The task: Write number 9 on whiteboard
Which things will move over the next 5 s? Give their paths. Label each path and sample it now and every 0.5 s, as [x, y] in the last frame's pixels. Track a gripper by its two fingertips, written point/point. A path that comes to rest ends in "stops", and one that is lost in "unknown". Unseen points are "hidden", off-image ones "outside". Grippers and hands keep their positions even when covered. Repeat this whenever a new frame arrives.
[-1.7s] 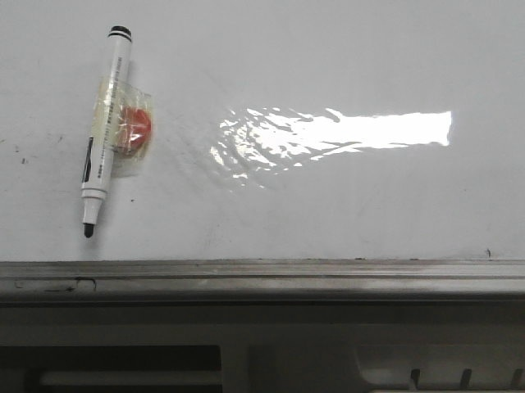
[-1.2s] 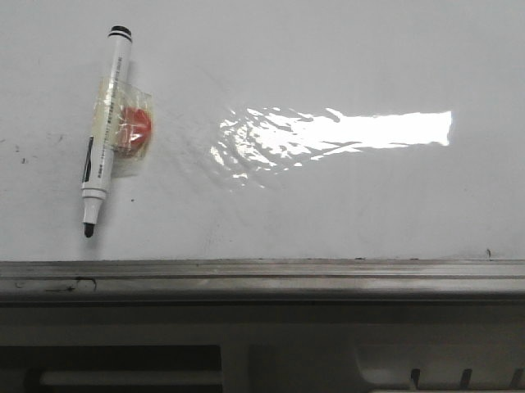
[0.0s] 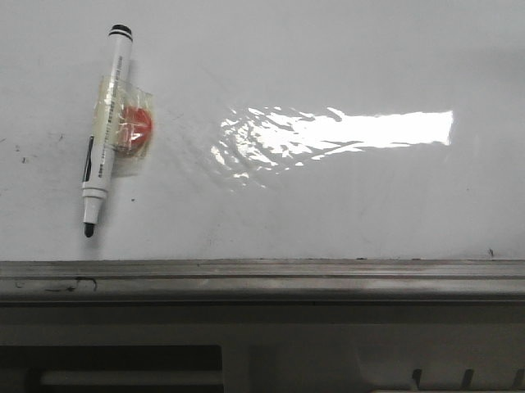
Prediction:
white marker with taped red magnet: [110, 130] [111, 130] [117, 138] [144, 158] [194, 93] [249, 67] [317, 33] [348, 2] [328, 2] [327, 3] [342, 3]
left gripper: outside [66, 148]/[18, 178] [135, 181]/[93, 196] [148, 230]/[108, 231] [198, 195]/[157, 198] [211, 129]/[169, 138] outside outside outside outside outside

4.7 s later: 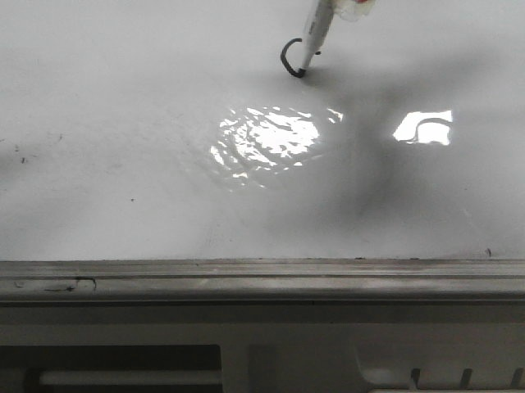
white marker with taped red magnet: [329, 4] [351, 2] [387, 133] [318, 80] [248, 27] [257, 43] [252, 78] [213, 163] [190, 107] [175, 91] [178, 92]
left gripper: outside outside outside outside [295, 111]/[234, 123] [292, 106]/[241, 117] [283, 151]/[236, 157] [241, 257]/[197, 254] [220, 154]/[186, 163] [208, 121]/[180, 136] [218, 115]/[184, 135]
right gripper: outside outside [334, 109]/[367, 106] outside outside outside [178, 2]/[221, 0] outside outside outside outside

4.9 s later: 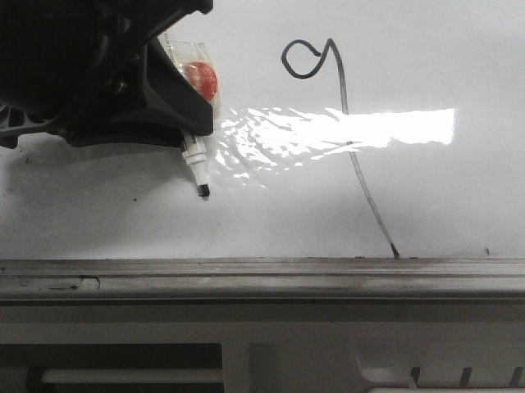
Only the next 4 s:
left gripper: [211, 120]/[183, 135] [245, 94]/[186, 133] [95, 86]/[22, 138] outside outside outside outside outside outside

